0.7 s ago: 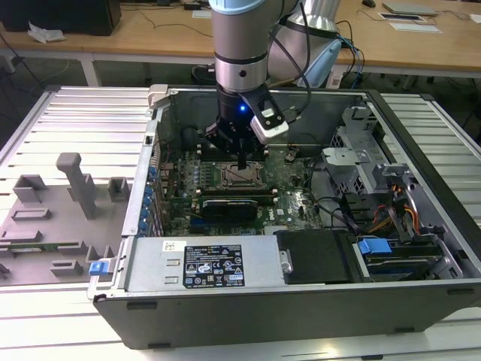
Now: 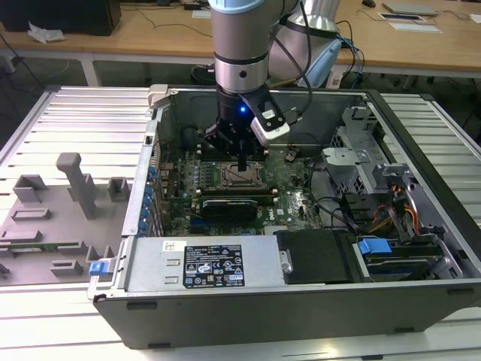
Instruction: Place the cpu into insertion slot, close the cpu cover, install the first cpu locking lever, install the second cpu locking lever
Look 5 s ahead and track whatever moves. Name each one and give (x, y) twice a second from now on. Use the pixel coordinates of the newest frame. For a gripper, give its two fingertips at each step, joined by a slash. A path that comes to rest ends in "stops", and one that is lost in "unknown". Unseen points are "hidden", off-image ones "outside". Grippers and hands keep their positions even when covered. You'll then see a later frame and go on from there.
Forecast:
gripper: (243, 168)/(242, 168) (243, 173)/(242, 173) (240, 175)/(239, 175) (237, 179)/(237, 179) (233, 181)/(233, 181) (233, 182)/(232, 182) (230, 182)/(230, 182) (228, 185)/(228, 185) (226, 187)/(226, 187) (223, 187)/(223, 187) (222, 186)/(222, 186)

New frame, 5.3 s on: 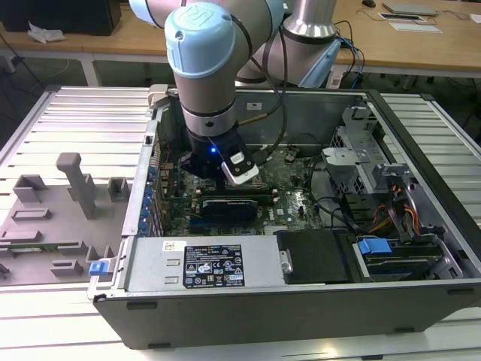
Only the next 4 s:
gripper: (222, 185)/(221, 185) (218, 185)/(218, 185) (218, 181)/(218, 181) (219, 178)/(218, 178) (231, 180)/(231, 180) (238, 181)/(238, 181) (240, 179)/(240, 179) (242, 177)/(242, 177) (242, 173)/(242, 173)

